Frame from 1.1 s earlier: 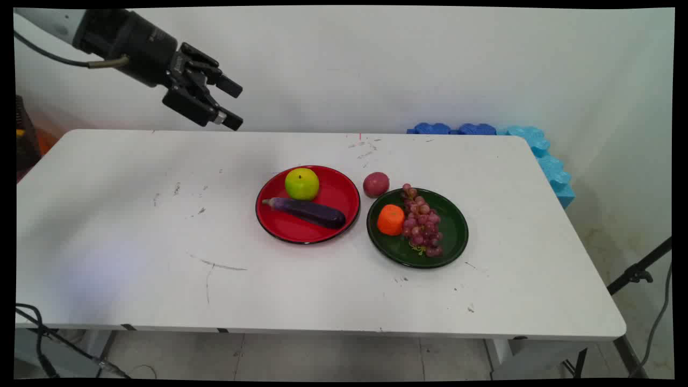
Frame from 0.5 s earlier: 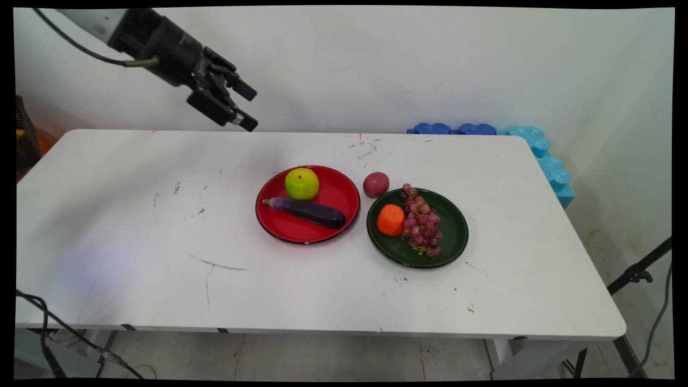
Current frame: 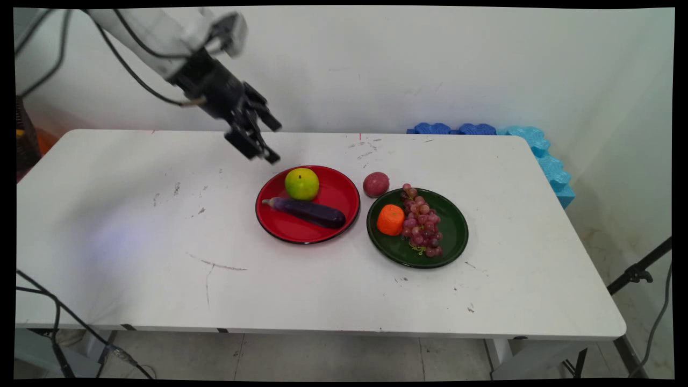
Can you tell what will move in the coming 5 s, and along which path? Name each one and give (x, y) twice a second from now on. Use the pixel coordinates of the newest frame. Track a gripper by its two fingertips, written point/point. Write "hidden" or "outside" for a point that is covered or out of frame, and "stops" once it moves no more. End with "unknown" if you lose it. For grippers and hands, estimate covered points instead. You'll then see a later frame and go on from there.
purple eggplant: (307, 212) (307, 212) (307, 212) (307, 212) (307, 213) (310, 197) (311, 193) (315, 219) (321, 258) (328, 280) (330, 288)
black robot gripper: (275, 161)/(277, 128) (284, 198)/(304, 167) (298, 214)/(320, 186) (309, 221)/(326, 197) (316, 224)/(326, 204) (323, 206)/(329, 188) (326, 199)/(330, 182) (333, 225)/(333, 208) (340, 265)/(339, 247) (345, 289)/(344, 271) (347, 297)/(346, 278)

